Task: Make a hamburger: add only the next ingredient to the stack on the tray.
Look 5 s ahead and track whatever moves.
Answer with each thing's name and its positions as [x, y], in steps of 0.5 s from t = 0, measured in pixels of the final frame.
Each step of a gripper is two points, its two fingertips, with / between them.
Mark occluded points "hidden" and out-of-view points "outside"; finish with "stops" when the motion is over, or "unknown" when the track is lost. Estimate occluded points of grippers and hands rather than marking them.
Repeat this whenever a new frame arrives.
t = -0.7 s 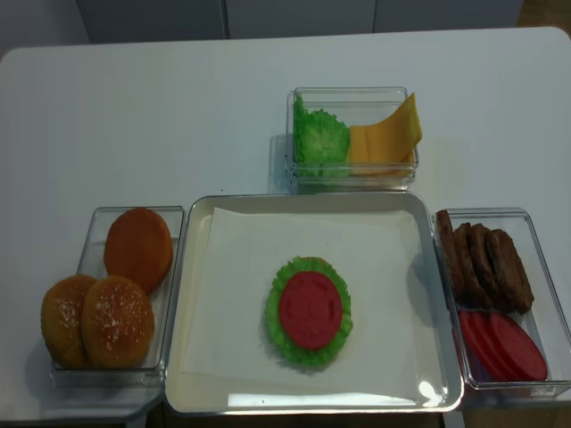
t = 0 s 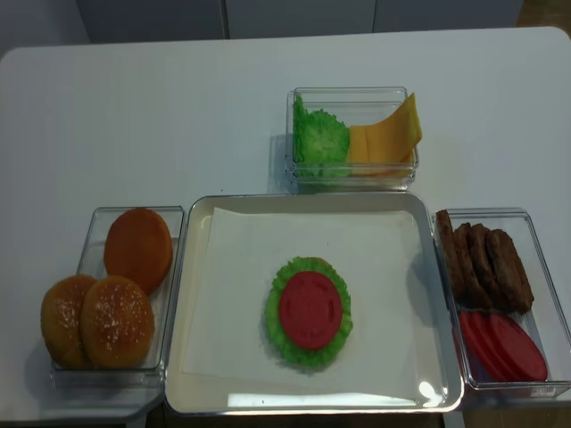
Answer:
brown meat patty: [450, 254] [450, 254] [450, 254] [450, 254] [450, 254] [450, 254] [452, 253] [452, 239] [452, 220] [408, 231] [328, 270]
black robot gripper: outside outside outside outside outside [437, 246]/[463, 241] [443, 250]/[459, 247] [446, 242]/[460, 238] [447, 230]/[462, 225] [401, 243]/[415, 235] [320, 278]/[329, 267]

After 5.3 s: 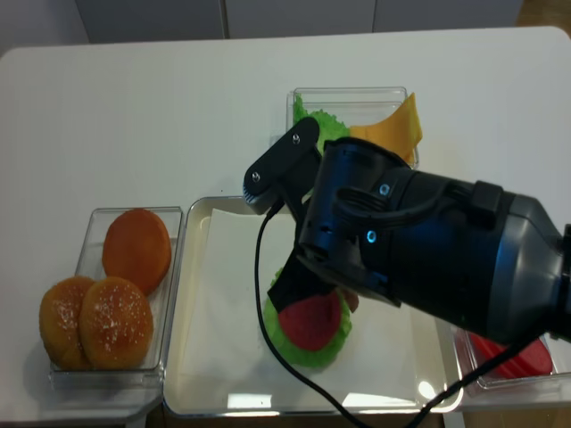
brown meat patty: [329, 284] [327, 289] [326, 292] [320, 296] [311, 306] [307, 309] stops
black robot gripper: [320, 291]/[330, 279] [318, 295]/[328, 284] [317, 297]/[327, 285] [300, 310]/[331, 283] [293, 316]/[333, 283] [374, 250]/[440, 224] [486, 216]/[562, 205] outside outside outside outside

